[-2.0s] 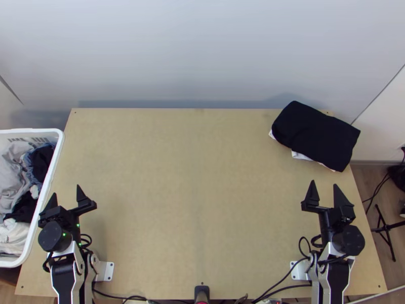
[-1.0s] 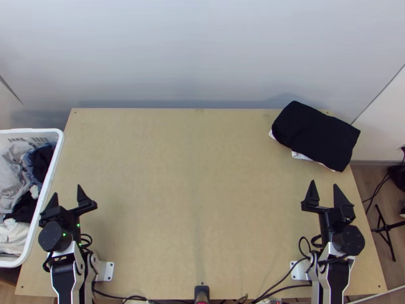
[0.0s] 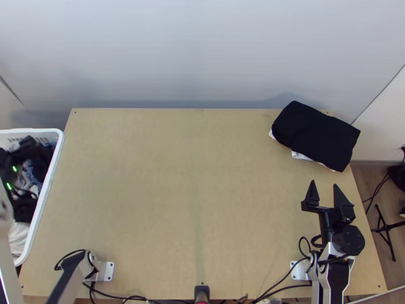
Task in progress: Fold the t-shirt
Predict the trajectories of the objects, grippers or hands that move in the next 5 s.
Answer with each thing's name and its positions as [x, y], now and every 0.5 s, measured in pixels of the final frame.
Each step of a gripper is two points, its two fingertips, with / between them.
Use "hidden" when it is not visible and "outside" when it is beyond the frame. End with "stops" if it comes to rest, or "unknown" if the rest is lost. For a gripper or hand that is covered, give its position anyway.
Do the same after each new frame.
black t-shirt: [40, 162] [40, 162] [40, 162] [34, 153] [35, 132] [75, 136] [135, 167] [154, 178] [146, 177] [142, 177] [142, 177]
blue garment: [31, 166] [31, 166] [31, 166] [26, 172] [21, 176] [23, 174] stops
robot's left gripper: [5, 150]/[34, 137] [11, 160]/[31, 145] [30, 163]/[46, 150] [27, 139]/[27, 139] outside [56, 88]/[56, 88] [123, 119]/[123, 119] [91, 139]/[111, 137] [76, 149]/[96, 143] [71, 159]/[92, 152] [77, 195]/[98, 186]

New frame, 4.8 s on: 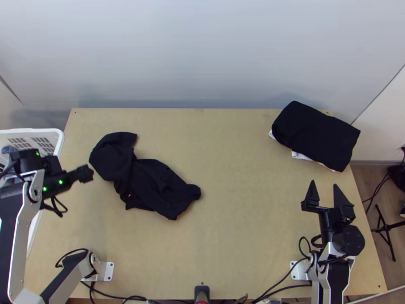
black t-shirt: [142, 177] [142, 177] [142, 177] [142, 177] [142, 177] [142, 177] [142, 177] [142, 176] [152, 172] [176, 165] [179, 165]
robot's left gripper: [72, 180]/[94, 172] [82, 206]/[102, 196] [94, 200]/[112, 190] [102, 197]/[120, 187] [102, 197]/[120, 188] [101, 197]/[118, 188] [100, 197]/[117, 188] [100, 198]/[117, 188] [100, 196]/[116, 187] [106, 194]/[123, 187] [122, 196]/[141, 196]
robot's right gripper: [310, 180]/[334, 184] [309, 179]/[330, 184] [290, 182]/[310, 182] [248, 194]/[267, 185] [201, 212]/[221, 206] [174, 212]/[192, 208] [165, 214]/[179, 209] [166, 213]/[175, 210] [176, 184]/[177, 184] [225, 131]/[225, 131] [233, 131]/[234, 131]

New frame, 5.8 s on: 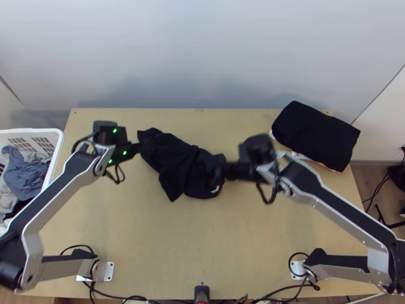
black t-shirt: [183, 165] [184, 173] [182, 171] [165, 161] [149, 164] [150, 171] [150, 170] [150, 170] [155, 160] [157, 153] [153, 156]
robot's left gripper: [137, 147]/[156, 144] [153, 146]/[172, 147] [166, 153]/[167, 154] [128, 115]/[128, 115] [91, 160]/[103, 159] [104, 143]/[125, 143] [141, 140]/[157, 145] [153, 143]/[155, 144] [152, 98]/[153, 98] [112, 142]/[112, 142] [99, 155]/[118, 150]
robot's right gripper: [216, 171]/[216, 171] [204, 211]/[204, 210] [204, 210]/[204, 210] [209, 195]/[210, 195] [214, 183]/[214, 183] [215, 179]/[216, 179] [215, 177]/[215, 177] [214, 176]/[214, 176] stops

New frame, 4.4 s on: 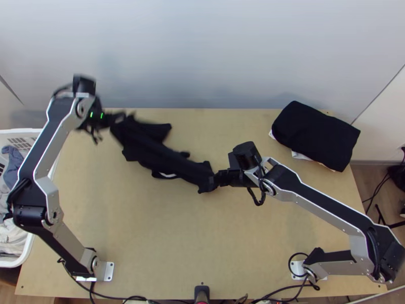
black t-shirt: [158, 153] [153, 156] [153, 156] [153, 156] [154, 156] [154, 156] [155, 156] [154, 157] [155, 156] [159, 152] [173, 153]
robot's left gripper: [115, 126]/[115, 126] [101, 164]/[119, 159] [117, 138]/[131, 143] [134, 149]/[141, 161] [140, 139]/[145, 151] [137, 132]/[142, 146] [145, 128]/[150, 142] [145, 127]/[150, 141] [147, 140]/[147, 141] [134, 100]/[134, 100] [91, 80]/[91, 80]
robot's right gripper: [212, 178]/[212, 178] [211, 177]/[211, 176] [212, 177]/[212, 177] [212, 177]/[213, 177] [213, 177]/[213, 177] [211, 176]/[212, 176] [211, 177]/[211, 177] [210, 177]/[210, 177] [209, 175]/[210, 175] [216, 159]/[216, 159] [256, 98]/[256, 98]

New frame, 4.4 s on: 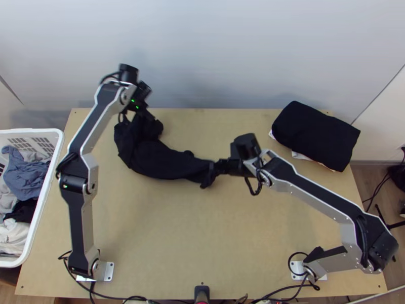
black t-shirt: [156, 152] [170, 153] [185, 154] [200, 155] [197, 160] [195, 162] [194, 163] [194, 163] [194, 163] [194, 163] [193, 159]
robot's left gripper: [142, 106]/[142, 106] [99, 82]/[99, 82] [93, 104]/[93, 104] [129, 186]/[129, 186] [133, 195]/[150, 201] [141, 162]/[145, 161] [140, 164]/[144, 162] [142, 168]/[149, 167] [143, 168]/[151, 167] [146, 166]/[153, 165] [152, 166]/[152, 166]
robot's right gripper: [212, 166]/[213, 166] [248, 110]/[248, 110] [268, 88]/[269, 88] [263, 115]/[263, 115] [257, 118]/[258, 118] [251, 124]/[251, 124] stops

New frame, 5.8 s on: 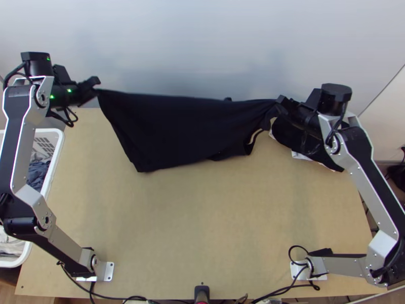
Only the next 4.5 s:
black t-shirt: [180, 128] [202, 150] [193, 167] [193, 170] [193, 170] [193, 170] [193, 170] [193, 170] [194, 167] [193, 147]
robot's left gripper: [101, 96]/[101, 96] [131, 181]/[131, 181] [143, 227]/[143, 227] [143, 220]/[156, 225] [139, 200]/[157, 199] [146, 200]/[155, 198] [147, 197]/[155, 195] [149, 197]/[158, 195] [150, 185]/[150, 185] [117, 138]/[117, 138]
robot's right gripper: [275, 104]/[275, 104] [274, 118]/[274, 118] [269, 121]/[270, 122] [268, 121]/[268, 121] [265, 121]/[266, 121] [264, 121]/[264, 121] [263, 122]/[263, 122] [263, 122]/[263, 122] [270, 122]/[270, 122] [294, 121]/[294, 121]

